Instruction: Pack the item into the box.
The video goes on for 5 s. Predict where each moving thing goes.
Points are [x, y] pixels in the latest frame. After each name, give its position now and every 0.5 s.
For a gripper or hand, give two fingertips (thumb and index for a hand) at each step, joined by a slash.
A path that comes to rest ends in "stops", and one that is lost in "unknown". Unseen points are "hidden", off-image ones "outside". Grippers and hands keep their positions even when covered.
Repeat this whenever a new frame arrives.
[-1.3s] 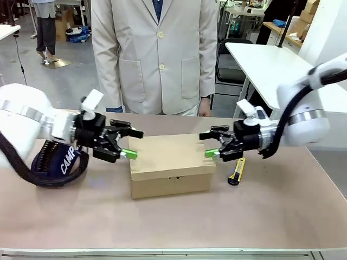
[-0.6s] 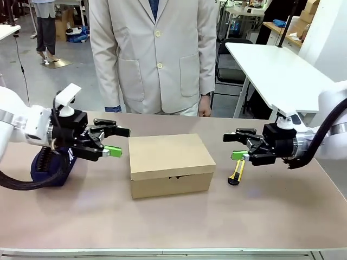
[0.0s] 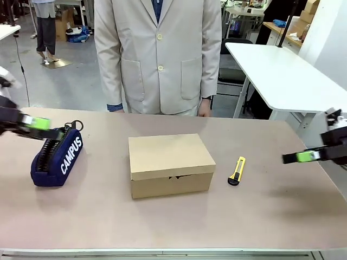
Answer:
brown cardboard box: [171, 165] [171, 165] [171, 165] [169, 163] [167, 161] [169, 155] [171, 150] [169, 153] [170, 154] stops
hand on the left: [123, 124]/[119, 132] [129, 125]/[125, 133] [138, 124]/[133, 132] [141, 119]/[134, 133] [144, 115]/[135, 133] [140, 114]/[132, 131] [128, 128]/[128, 142] [132, 136]/[132, 153] [145, 122]/[131, 137] [144, 127]/[132, 137] [142, 126]/[133, 131]
hand on the right: [200, 118]/[204, 126] [207, 122]/[210, 130] [214, 125]/[216, 133] [213, 132]/[213, 145] [213, 139]/[210, 157] [201, 127]/[200, 143] [190, 106]/[190, 116] [195, 112]/[199, 132] [192, 120]/[210, 147] [194, 131]/[209, 148] [195, 135]/[206, 143]
robot's left gripper: [47, 128]/[60, 136] outside/[15, 136] [7, 121]/[24, 135] stops
robot's right gripper: [284, 161]/[299, 158] [307, 159]/[317, 150] [304, 161]/[315, 153] stops

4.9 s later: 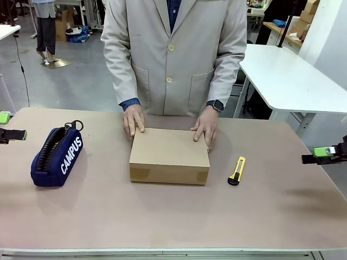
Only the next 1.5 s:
hand on the left: [143, 131]/[132, 136] [141, 107]/[135, 112] [139, 93]/[137, 98] outside
hand on the right: [195, 140]/[208, 148] [194, 117]/[200, 123] [194, 111]/[196, 117] [195, 122]/[199, 130]

